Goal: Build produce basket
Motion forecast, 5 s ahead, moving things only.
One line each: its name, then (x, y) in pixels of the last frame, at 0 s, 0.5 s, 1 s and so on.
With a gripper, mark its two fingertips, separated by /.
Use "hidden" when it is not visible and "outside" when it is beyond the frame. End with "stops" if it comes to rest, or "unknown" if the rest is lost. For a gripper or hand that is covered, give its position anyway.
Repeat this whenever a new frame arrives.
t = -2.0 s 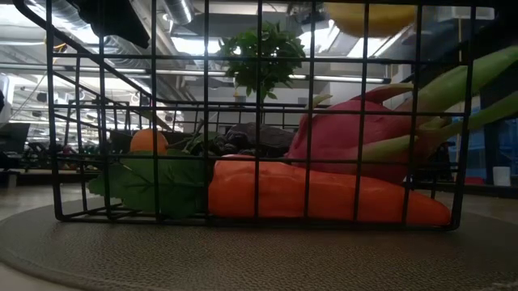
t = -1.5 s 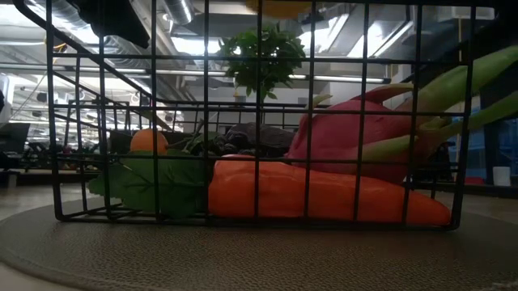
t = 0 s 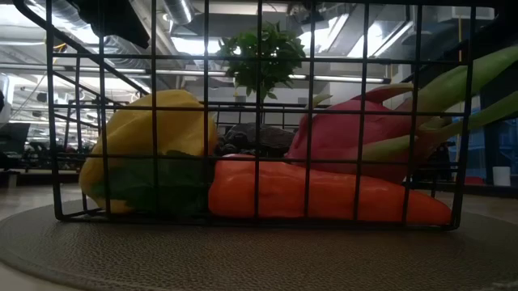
robot's right gripper: outside outside outside/(388, 1) outside outside outside outside outside outside outside outside

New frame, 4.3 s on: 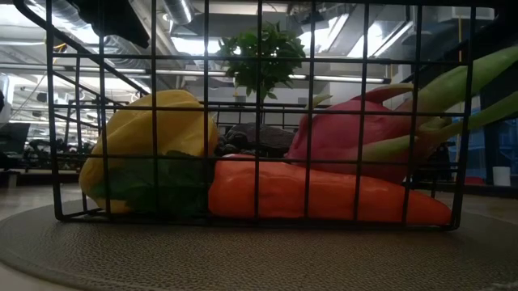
cluster of oranges: hidden hidden hidden hidden (460, 92) (351, 10) (290, 37) (234, 115) stops
robot's left gripper: (148, 43)/(149, 38) (148, 43)/(149, 38) (148, 43)/(149, 38) (148, 43)/(149, 38) (148, 43)/(149, 38) (148, 43)/(149, 38) (148, 43)/(149, 38) (148, 43)/(149, 38) (149, 47)/(151, 41) (156, 62)/(158, 60) (146, 80)/(153, 80)
robot's right gripper: outside outside outside outside (463, 79)/(463, 79) outside outside outside/(279, 4) outside/(279, 8) outside outside

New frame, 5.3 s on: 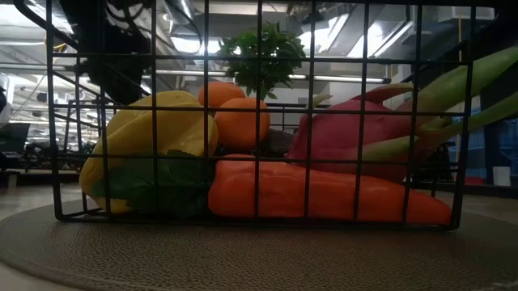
pale yellow pear: hidden hidden hidden hidden hidden hidden hidden (99, 162) (45, 162) (7, 163) (4, 164)
robot's left gripper: (128, 105)/(136, 107) (146, 130)/(153, 130) (133, 146)/(141, 147) (94, 147)/(103, 151) (103, 148)/(111, 151) (172, 135)/(177, 131) (193, 124)/(195, 115) (193, 149)/(196, 141) (156, 152)/(161, 148) (90, 128)/(93, 123) (16, 115)/(21, 114)
robot's right gripper: outside outside outside outside outside outside (297, 9)/(309, 17) (297, 8)/(308, 17) (299, 10)/(310, 18) stops

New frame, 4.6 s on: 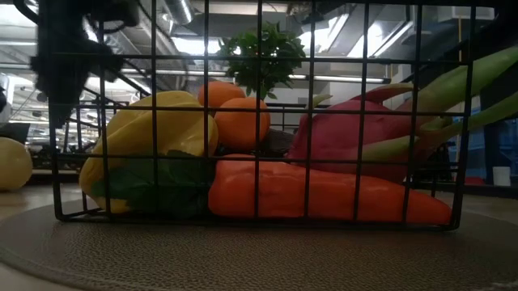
pale yellow pear: (6, 164) (4, 164) (4, 164) (4, 164) (16, 164) (108, 167) (100, 170) (105, 170) stops
robot's left gripper: (67, 124)/(70, 121) (2, 113)/(7, 112) outside outside outside outside (40, 105)/(39, 110) (74, 127)/(77, 125) (57, 155)/(61, 154) (62, 174)/(66, 175) (67, 179)/(73, 181)

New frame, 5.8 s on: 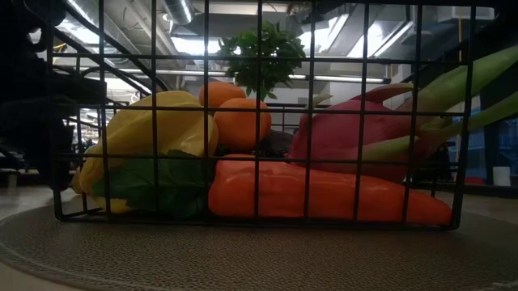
pale yellow pear: (105, 170) (106, 170) (105, 165) (71, 143) (99, 86) (172, 23) (164, 54) (157, 85) (155, 98) stops
robot's left gripper: (66, 181)/(69, 183) (63, 184)/(63, 184) (73, 166)/(73, 166) (91, 94)/(91, 94) (112, 43)/(112, 43) outside outside outside (185, 8)/(185, 8) (145, 50)/(145, 50) (136, 19)/(136, 19)

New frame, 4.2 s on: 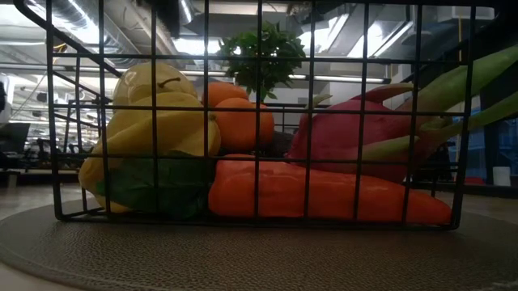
robot's left gripper: (179, 35)/(179, 35) (139, 32)/(139, 32) (134, 17)/(134, 17) (125, 47)/(125, 47) (123, 56)/(123, 56) (130, 77)/(130, 77) stops
robot's right gripper: (301, 14)/(310, 22) (301, 14)/(311, 22) (298, 10)/(308, 19) (298, 10)/(307, 19) (298, 11)/(308, 19) (287, 13)/(298, 19) (259, 26)/(269, 27) (248, 17)/(257, 15) (244, 59)/(257, 60) (226, 118)/(237, 121) (221, 142)/(233, 146)

